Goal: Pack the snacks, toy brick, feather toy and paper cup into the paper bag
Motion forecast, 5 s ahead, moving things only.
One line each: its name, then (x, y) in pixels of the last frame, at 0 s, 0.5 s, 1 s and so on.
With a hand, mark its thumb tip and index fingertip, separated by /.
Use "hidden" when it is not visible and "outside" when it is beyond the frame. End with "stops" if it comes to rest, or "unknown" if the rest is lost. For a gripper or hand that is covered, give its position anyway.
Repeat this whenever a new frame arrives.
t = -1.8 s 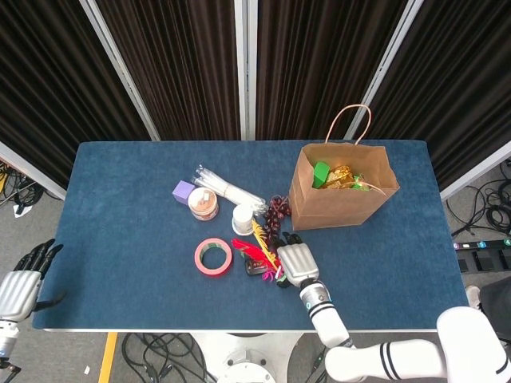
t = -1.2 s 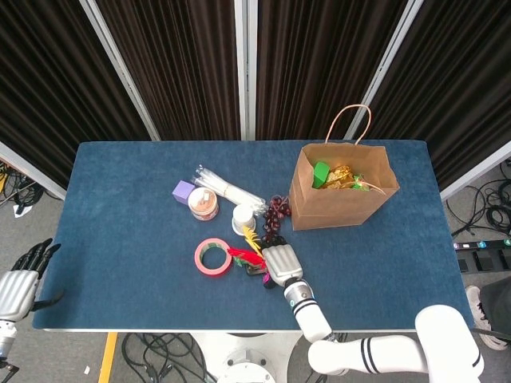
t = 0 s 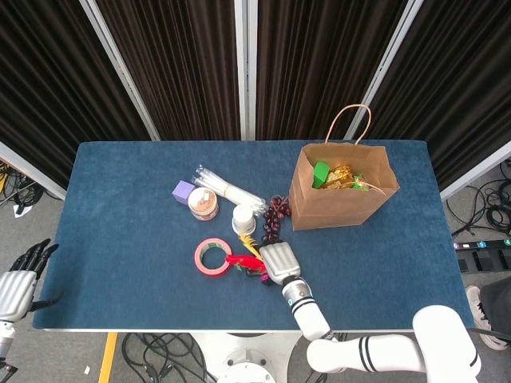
colorful feather shuttlecock toy: (252, 260) (251, 263) (252, 263) (256, 263) (258, 262) (259, 263) (246, 249) (237, 209) (269, 145) (328, 115) (365, 118)
small dark snack tin: (259, 266) (259, 267) (260, 266) (261, 264) (261, 263) (259, 255) (247, 239) (240, 196) (278, 130) (339, 99) (375, 107)
left robot hand: (61, 292)/(58, 244) (61, 292)/(58, 244) (61, 292)/(58, 245) (62, 292)/(59, 245) (63, 294)/(59, 246) (63, 294)/(60, 246) (66, 293)/(62, 245) (66, 293)/(63, 245) (67, 292)/(64, 244) (71, 293)/(68, 246) (73, 294)/(71, 247)
right robot hand: (263, 282)/(258, 247) (264, 284)/(256, 251) (265, 281)/(258, 251) (266, 278)/(260, 249) (265, 276)/(259, 247) (263, 271)/(257, 242) (252, 257)/(246, 224) (248, 220)/(241, 178) (283, 162)/(282, 109) (343, 135)/(347, 79) (378, 137)/(380, 89)

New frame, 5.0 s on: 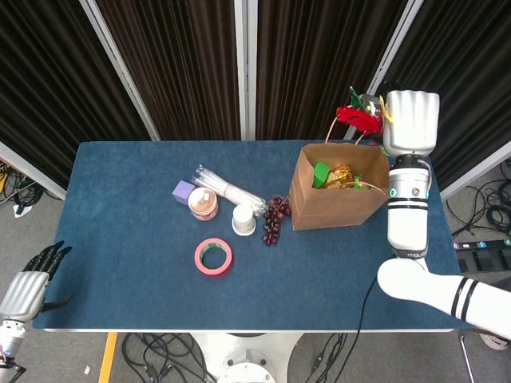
colorful feather shuttlecock toy: (365, 118) (341, 137) (336, 149) (338, 157) (339, 161) (339, 168) stops
small dark snack tin: (375, 107) (349, 127) (343, 140) (343, 149) hidden hidden hidden hidden hidden hidden hidden
right robot hand: (378, 137)/(380, 89) (352, 153)/(353, 111) (344, 164)/(347, 124) (334, 169)/(348, 137) (330, 170)/(345, 139) (328, 168)/(329, 127) (294, 177)/(292, 133) (262, 220)/(250, 179) (251, 235)/(235, 198) stops

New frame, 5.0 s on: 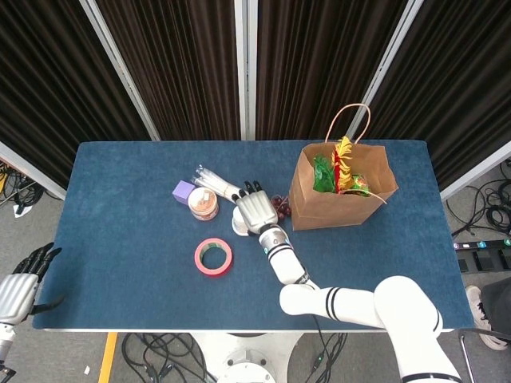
white paper cup: (244, 220) (244, 220) (241, 220) (230, 208) (233, 160) (319, 109) (354, 148) (362, 168) (368, 186) stops
left robot hand: (64, 297)/(61, 249) (63, 297)/(60, 248) (65, 297)/(63, 248) (69, 296)/(66, 248) (73, 296)/(72, 248) (81, 296)/(81, 249) (85, 298)/(87, 251) stops
right robot hand: (248, 233)/(232, 198) (247, 235)/(232, 201) (245, 233)/(231, 202) (236, 222)/(222, 188) (240, 180)/(233, 141) (321, 136)/(324, 93) (354, 165)/(359, 128) (356, 173)/(364, 131) (350, 171)/(360, 112) (318, 165)/(334, 99) (318, 226)/(302, 169)

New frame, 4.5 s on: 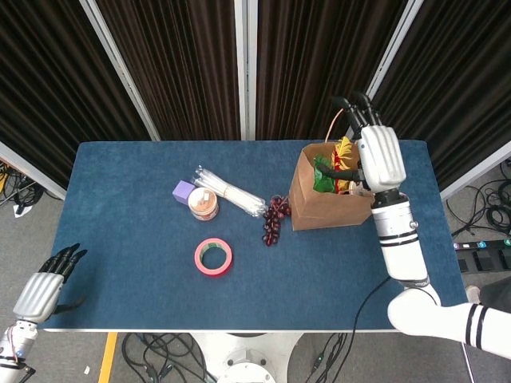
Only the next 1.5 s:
right robot hand: (318, 165)/(334, 99) (318, 226)/(302, 169) (359, 274)/(334, 229) (396, 292)/(378, 248)

